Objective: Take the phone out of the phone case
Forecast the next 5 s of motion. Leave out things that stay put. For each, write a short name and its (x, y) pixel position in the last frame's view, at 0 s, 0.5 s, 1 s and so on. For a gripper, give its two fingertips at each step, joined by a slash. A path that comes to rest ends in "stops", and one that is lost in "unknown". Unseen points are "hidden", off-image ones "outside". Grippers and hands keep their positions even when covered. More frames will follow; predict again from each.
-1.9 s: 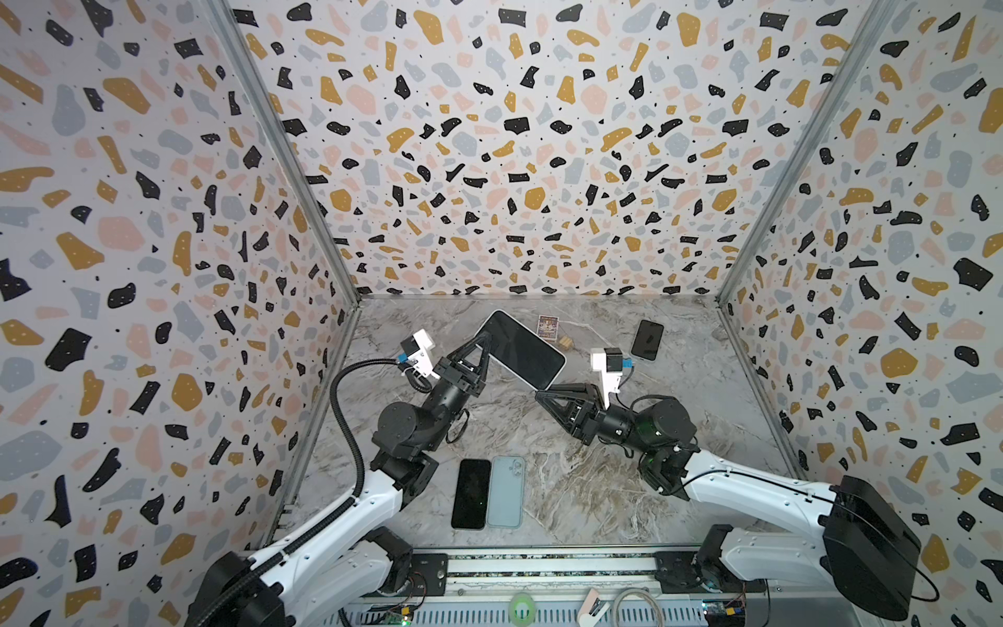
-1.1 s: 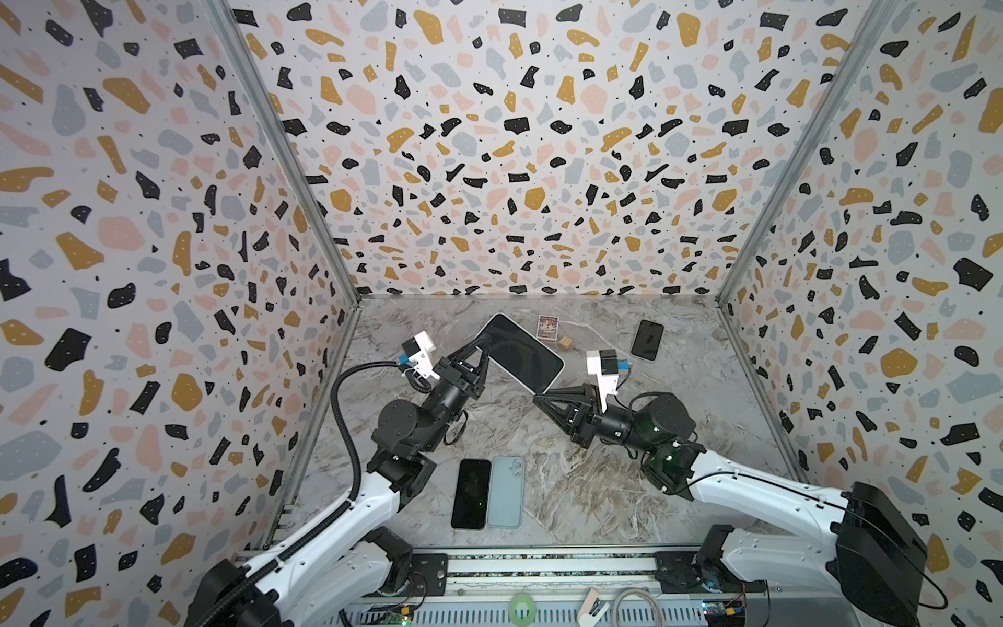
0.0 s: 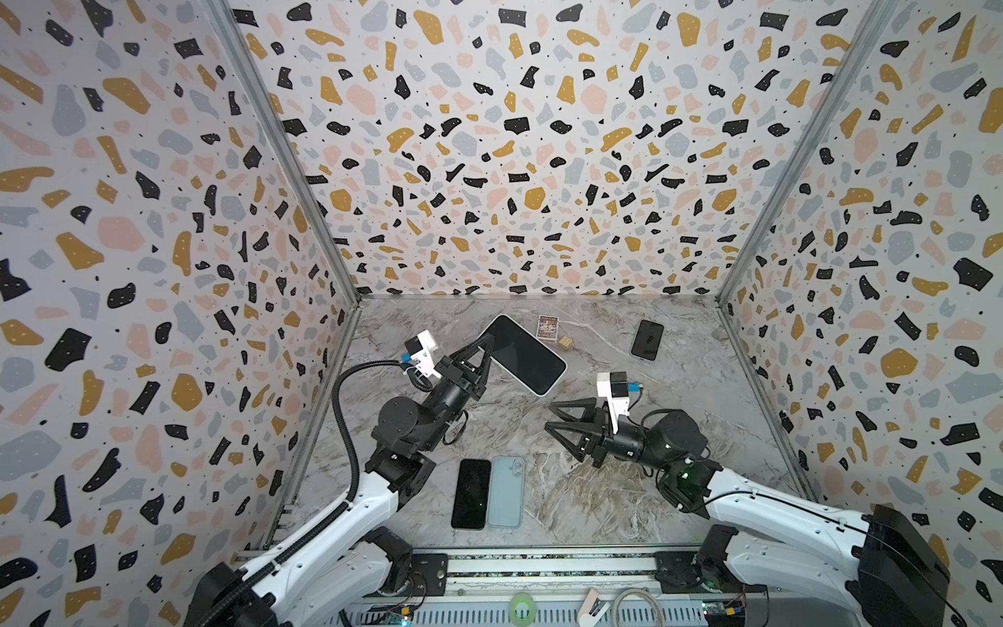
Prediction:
black smartphone: (522, 354) (522, 356) (521, 357) (519, 357) (519, 357) (518, 358) (517, 359) (521, 360) (525, 361) (525, 363) (540, 373)
light blue phone case: (522, 354) (522, 357) (521, 359) (519, 358) (519, 357) (518, 359) (517, 359) (521, 360) (525, 362) (525, 363) (540, 373)
robot's left gripper: (492, 338)/(491, 336) (491, 340)/(490, 338) (490, 342)/(489, 340) (489, 342)/(488, 340) (488, 341)/(487, 340) (488, 344)/(487, 342) (488, 344)/(487, 342) (493, 345)/(492, 343) (496, 344)/(495, 342) (496, 346)/(496, 344) (515, 352)/(515, 350)
robot's right gripper: (547, 424)/(551, 406) (548, 415)/(550, 396) (542, 409)/(543, 393) (539, 401)/(540, 395) (540, 402)/(540, 394) (538, 401)/(538, 393) (537, 399)/(537, 395) (538, 402)/(539, 398) (539, 403)/(541, 399) (539, 402)/(542, 397) (580, 412)/(588, 395)

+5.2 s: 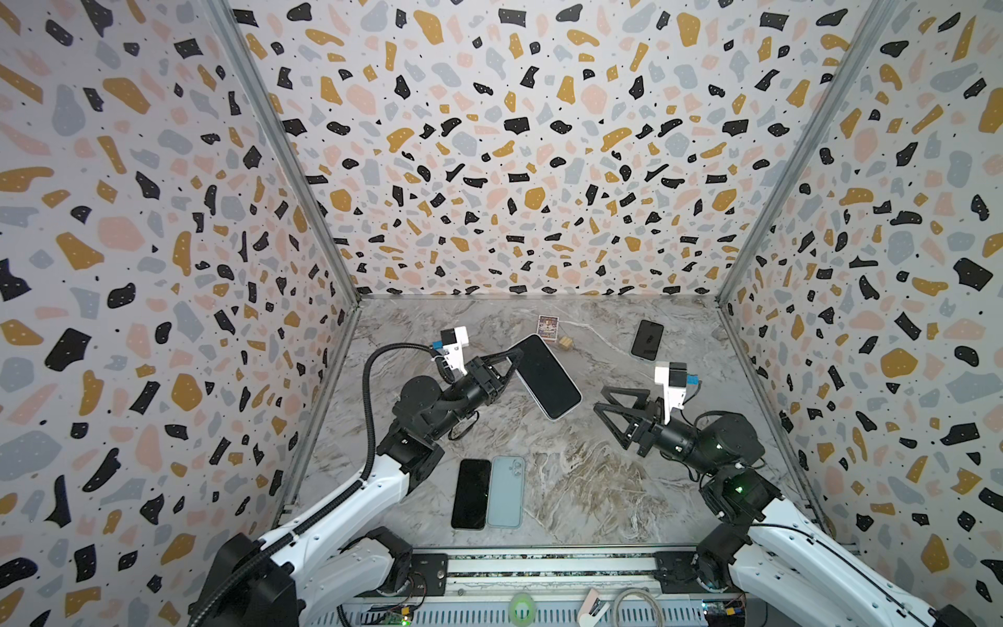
black smartphone: (545, 376) (552, 376) (552, 376) (552, 376) (553, 374) (554, 372) (554, 370) (554, 368) (553, 357) (561, 337) (578, 325)
light blue phone case: (545, 376) (552, 378) (552, 376) (552, 376) (553, 374) (554, 372) (554, 370) (554, 368) (553, 357) (561, 337) (578, 325)
robot's left gripper: (521, 354)/(522, 353) (528, 352)/(528, 351) (529, 351)/(529, 349) (530, 350)/(530, 349) (531, 347)/(530, 346) (531, 346)/(530, 345) (532, 345)/(531, 344) (532, 345)/(530, 343) (530, 337)/(528, 336) (541, 310)/(539, 309) (568, 295)/(566, 294)
robot's right gripper: (596, 406)/(602, 391) (594, 413)/(594, 404) (594, 406)/(590, 398) (588, 405)/(586, 402) (591, 403)/(590, 401) (593, 402)/(592, 399) (594, 399)/(593, 397) (595, 397)/(593, 394) (590, 389)/(589, 387) (591, 363)/(590, 361) (608, 348)/(600, 337)

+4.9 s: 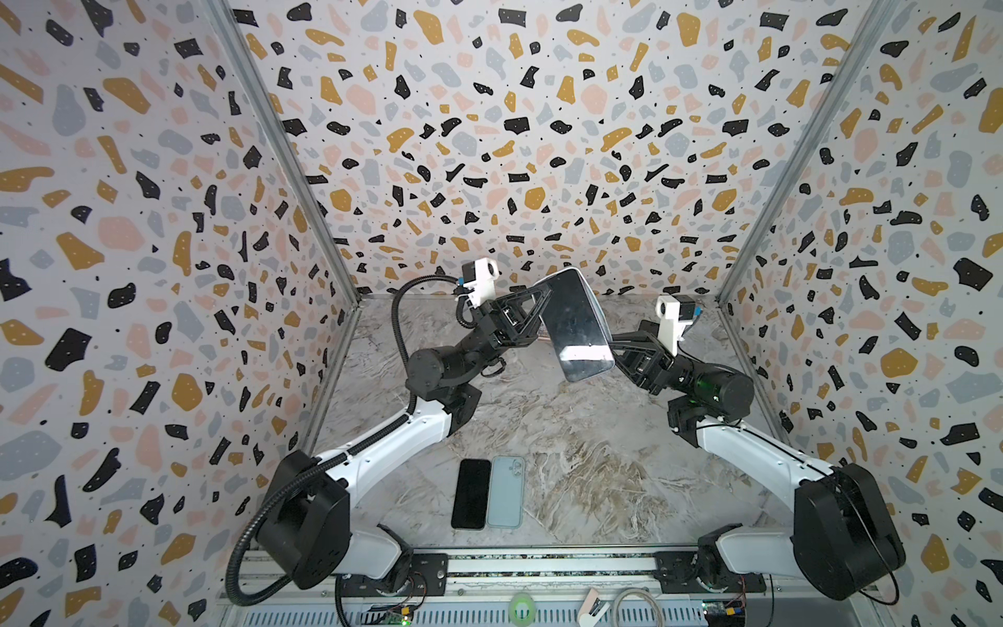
black smartphone: (575, 324) (588, 325) (597, 332) (602, 339) (602, 339) (603, 346) (604, 353) (605, 362) (605, 383) (605, 392) (606, 391)
light blue phone case: (575, 324) (588, 325) (597, 332) (602, 339) (602, 339) (603, 346) (604, 353) (605, 362) (605, 383) (605, 392) (606, 392)
robot's left gripper: (556, 292)/(553, 291) (580, 302)/(580, 300) (586, 302)/(587, 300) (591, 309)/(592, 307) (593, 311)/(594, 309) (592, 313)/(593, 311) (594, 321)/(595, 319) (596, 335)/(597, 333) (594, 359)/(595, 357) (594, 366)/(595, 364) (594, 374)/(597, 368)
robot's right gripper: (603, 346)/(599, 340) (625, 365)/(619, 356) (625, 394)/(621, 390) (610, 391)/(608, 391) (610, 385)/(608, 385) (616, 378)/(614, 379) (617, 382)/(615, 382) (619, 393)/(618, 393) (620, 412)/(619, 413) stops

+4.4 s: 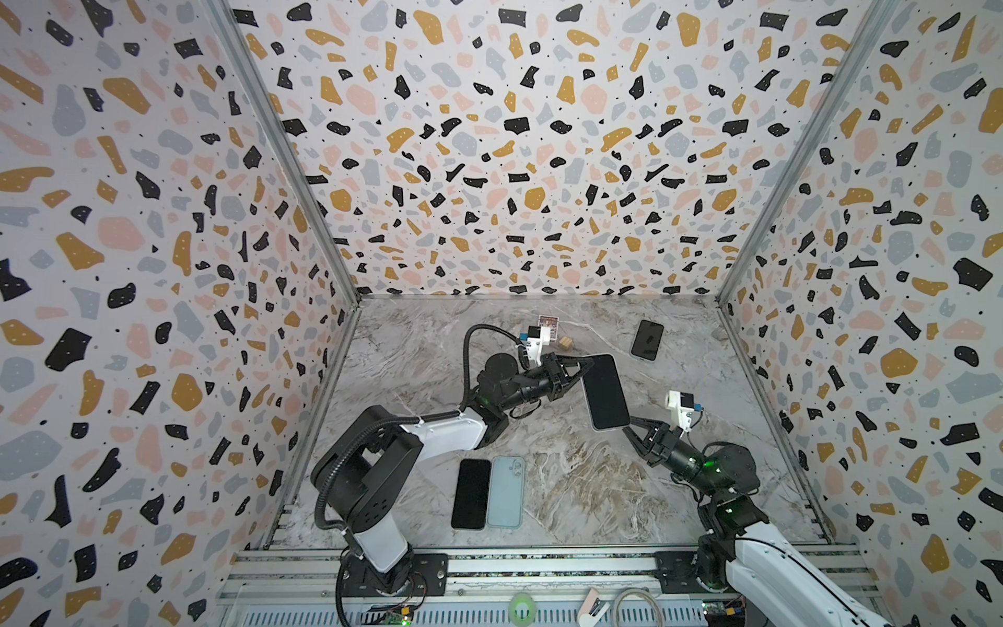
robot's left gripper: (594, 367)/(594, 365) (594, 374)/(596, 368) (586, 376)/(595, 365) (563, 358)/(583, 352) (577, 343)/(611, 369) (608, 396)/(627, 437) (614, 403)/(625, 440) (614, 402)/(623, 435) (611, 396)/(620, 426) stops

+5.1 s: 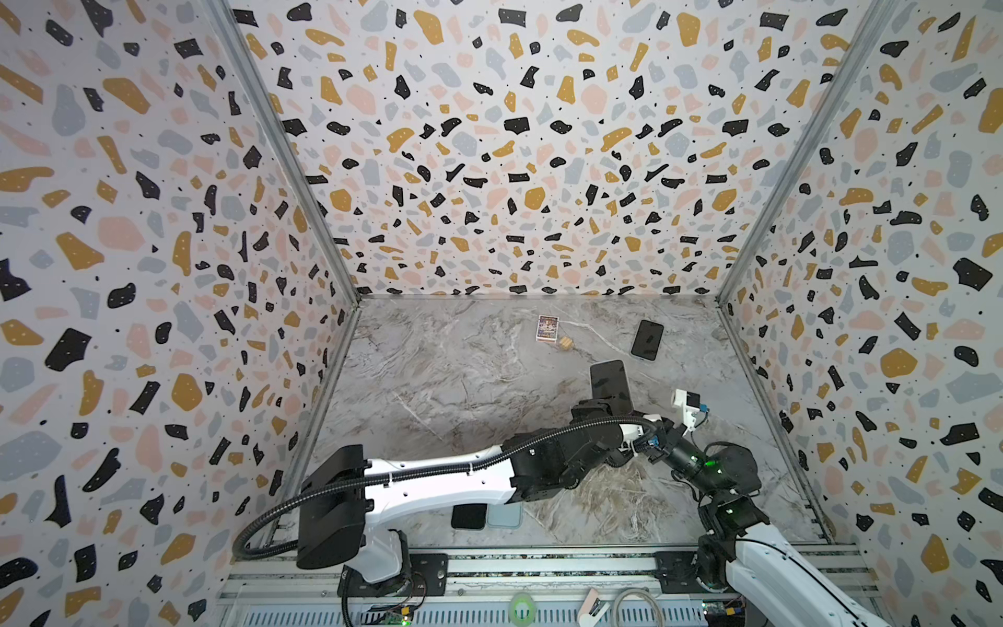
black smartphone: (611, 390) (610, 391) (610, 392) (611, 393) (611, 400) (602, 400) (592, 406) (576, 434) (559, 459) (553, 472) (548, 480)
light blue phone case: (611, 392) (610, 393) (610, 393) (611, 395) (611, 401) (607, 398) (608, 398) (613, 408) (607, 424) (597, 442) (588, 458)
robot's left gripper: (615, 395)/(623, 421) (615, 391)/(623, 416) (614, 390)/(622, 414) (618, 396)/(623, 410) (621, 399)/(622, 403) (612, 399)/(614, 403) (600, 402)/(602, 407) (585, 438)/(587, 442) (567, 467)/(569, 471) (562, 480)/(564, 484) (558, 485)/(559, 489)
robot's right gripper: (623, 412)/(622, 414) (623, 413)/(622, 414) (623, 413)/(622, 415) (623, 413)/(622, 414) (624, 413)/(623, 414) (623, 417)/(622, 419) (623, 421)/(623, 424) (624, 428)/(624, 431) (615, 447)/(616, 449) (603, 465)/(604, 468) (600, 478)/(602, 481)

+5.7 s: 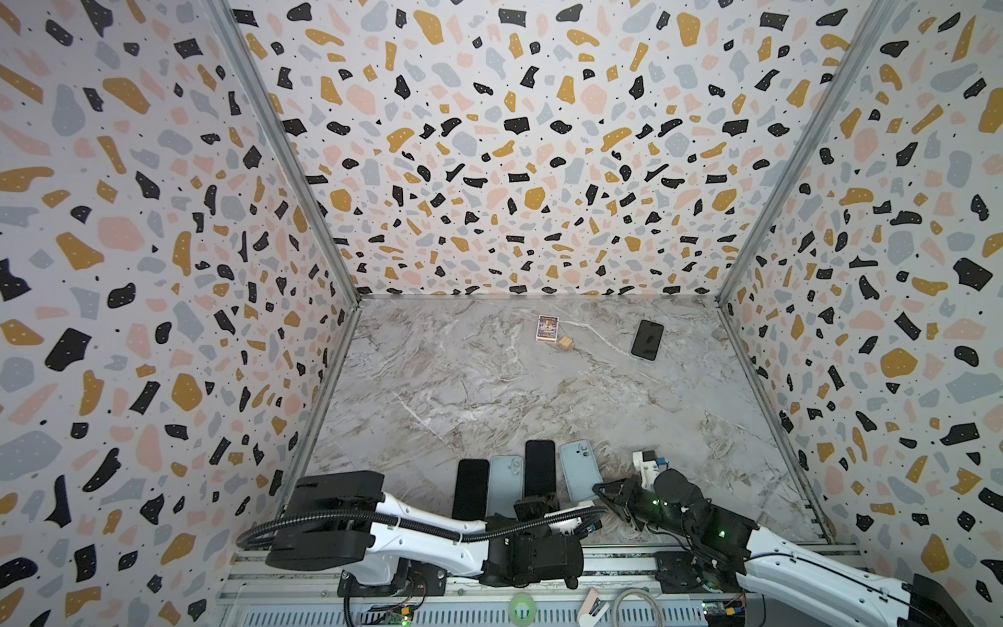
robot's left gripper: (553, 493)/(555, 501) (550, 482)/(560, 501) (494, 412)/(529, 425) (508, 393)/(534, 400) (537, 402)/(544, 405) (541, 413)/(545, 414) (536, 422)/(540, 423) (535, 429)/(539, 431) (536, 439)/(540, 440) (533, 430)/(544, 434) (495, 344)/(539, 353)
robot's right gripper: (595, 489)/(596, 492) (593, 491)/(595, 493) (588, 494)/(593, 500) (582, 490)/(597, 507) (586, 483)/(609, 499) (583, 471)/(609, 483) (582, 463)/(608, 472) (584, 462)/(610, 471) (586, 462)/(612, 471) (584, 461)/(609, 470) (618, 399)/(651, 409)

